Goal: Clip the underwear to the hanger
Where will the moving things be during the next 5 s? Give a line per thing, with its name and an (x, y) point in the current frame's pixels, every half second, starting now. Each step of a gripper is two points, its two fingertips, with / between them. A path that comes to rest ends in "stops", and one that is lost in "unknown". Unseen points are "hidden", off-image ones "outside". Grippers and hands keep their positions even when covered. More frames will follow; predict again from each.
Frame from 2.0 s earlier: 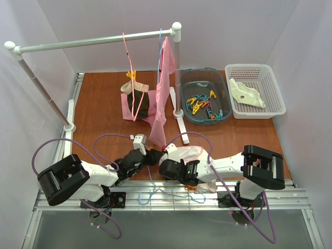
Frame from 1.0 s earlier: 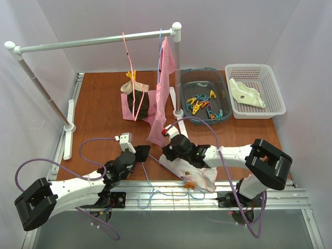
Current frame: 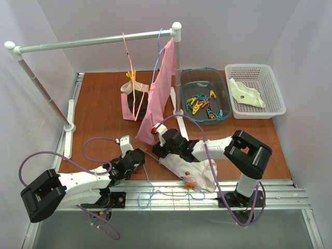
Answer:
light blue wire hanger: (166, 183) (166, 183) (166, 182) (167, 182) (172, 181) (178, 179) (182, 178) (182, 179) (181, 180) stops
orange clothespin: (189, 185) (189, 185) (190, 186) (191, 187) (195, 186) (200, 186) (204, 186) (202, 188) (201, 190) (200, 191) (198, 193)
pink garment on blue hanger: (157, 94) (158, 94) (160, 94) (162, 93) stops
left gripper: (142, 150)/(145, 155) (145, 147)/(148, 151) (147, 147)/(151, 152) (150, 146)/(154, 152) (156, 145)/(160, 150) (164, 143)/(166, 148) (170, 142)/(172, 146) (170, 143)/(172, 147) (170, 145)/(172, 149) (170, 146)/(171, 150) (170, 147)/(171, 151)
right gripper: (154, 150)/(160, 157) (155, 155)/(160, 161) (159, 155)/(165, 162) (163, 155)/(169, 162) (171, 159)/(176, 166) (180, 163)/(184, 171) (187, 167)/(191, 175) (186, 167)/(190, 175) stops

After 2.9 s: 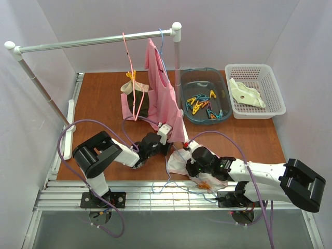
white underwear with pink trim: (196, 170) (196, 171) (195, 173) (195, 174) (194, 175) (194, 177) (193, 178) (193, 179) (192, 181) (192, 182) (192, 183)
light blue wire hanger: (183, 177) (182, 178) (181, 179) (180, 180) (179, 181) (179, 182) (178, 183) (177, 184) (176, 185) stops
orange clothespin: (204, 186) (203, 187) (201, 189) (200, 191) (198, 193) (197, 195) (196, 196) (194, 198) (193, 200) (192, 202) (190, 204)
left gripper: (170, 142)/(172, 146) (170, 143)/(172, 147) (170, 144)/(172, 148) (170, 146)/(171, 150) (170, 147)/(171, 151) (170, 148)/(171, 152) (170, 150)/(171, 154) (170, 151)/(171, 155) (170, 152)/(171, 156) (170, 154)/(171, 158) (170, 155)/(171, 159)
right gripper: (187, 167)/(191, 175) (186, 167)/(190, 175) (186, 167)/(190, 174) (185, 167)/(189, 174) (185, 166)/(189, 174) (185, 166)/(188, 173) (184, 166)/(188, 173) (184, 166)/(187, 172) stops

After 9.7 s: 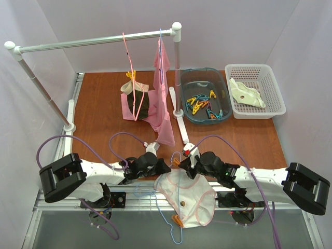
white underwear with pink trim: (187, 196) (187, 196) (187, 196) (187, 196) (187, 196) (187, 196) (187, 196) (187, 196) (187, 196) (193, 190) (198, 184)
light blue wire hanger: (167, 197) (168, 197) (168, 196) (168, 198) (168, 199) (168, 198) (168, 198) (168, 198) (168, 198) (170, 194) (172, 189)
orange clothespin: (176, 162) (176, 165) (175, 162) (175, 164) (175, 165) (176, 166) (178, 167) (178, 170) (178, 169) (177, 168) (176, 165)
orange clothespin: (177, 220) (178, 222) (179, 222) (180, 223) (181, 224) (181, 223) (181, 223) (181, 223) (181, 223) (184, 217) (186, 210)
left gripper: (170, 168)/(170, 171) (177, 162)/(176, 165) (176, 160)/(175, 163) (176, 161)/(175, 163) (176, 161)/(175, 163) (176, 161)/(175, 164) (176, 162)/(175, 165) (177, 164)/(175, 167) (177, 164)/(175, 167) (176, 162)/(174, 165) (174, 160)/(173, 163)
right gripper: (178, 164)/(181, 167) (178, 165)/(179, 168) (177, 163)/(178, 166) (176, 165)/(178, 167) (176, 166)/(178, 168) (177, 167)/(179, 170) (183, 164)/(186, 169) (190, 168)/(195, 176) (191, 172)/(197, 180) (196, 167)/(200, 173) (196, 162)/(199, 167)

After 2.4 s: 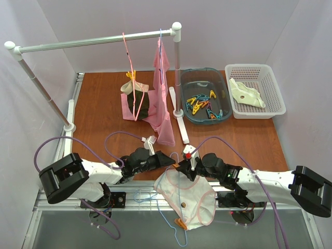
white underwear with pink trim: (187, 196) (187, 196) (187, 196) (187, 196) (191, 192) (197, 185) (199, 183) (199, 183) (199, 183) (200, 183) (201, 184)
light blue wire hanger: (168, 199) (168, 198) (168, 198) (168, 198) (169, 195) (171, 189) (172, 187) stops
orange clothespin: (181, 224) (181, 223) (181, 223) (181, 223) (183, 219) (186, 211) (187, 207) stops
left gripper: (175, 161)/(174, 164) (176, 161)/(175, 164) (177, 164)/(175, 167) (177, 164)/(175, 167) (176, 162)/(175, 165) (175, 160)/(173, 163) (174, 159)/(172, 162) (173, 158)/(172, 161) (173, 158)/(171, 161) (172, 157)/(170, 160) (170, 157)/(169, 160)
right gripper: (176, 168)/(178, 170) (181, 163)/(184, 168) (190, 167)/(195, 175) (190, 172)/(197, 180) (195, 168)/(199, 176) (197, 162)/(200, 167) (193, 162)/(197, 167) (189, 163)/(192, 171) (184, 165)/(188, 175) (184, 166)/(187, 177) (187, 167)/(191, 176)

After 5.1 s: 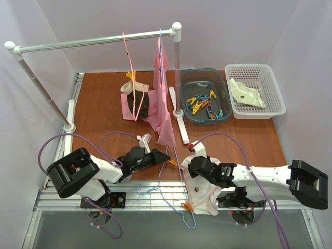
orange clothespin: (172, 162) (173, 161) (174, 161) (175, 162) (177, 162) (179, 165) (178, 164) (177, 163) stops
left gripper: (170, 157)/(169, 160) (172, 156)/(170, 160) (173, 156)/(171, 159) (174, 156)/(172, 160) (176, 157)/(174, 161) (178, 159)/(176, 163) (177, 158)/(175, 162) stops

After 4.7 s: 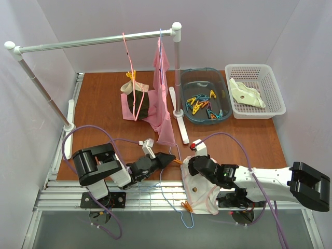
right gripper: (189, 164)/(191, 175) (188, 165)/(191, 176) (187, 167)/(190, 177) (185, 167)/(189, 177) (184, 167)/(188, 177) (184, 168)/(187, 177) stops

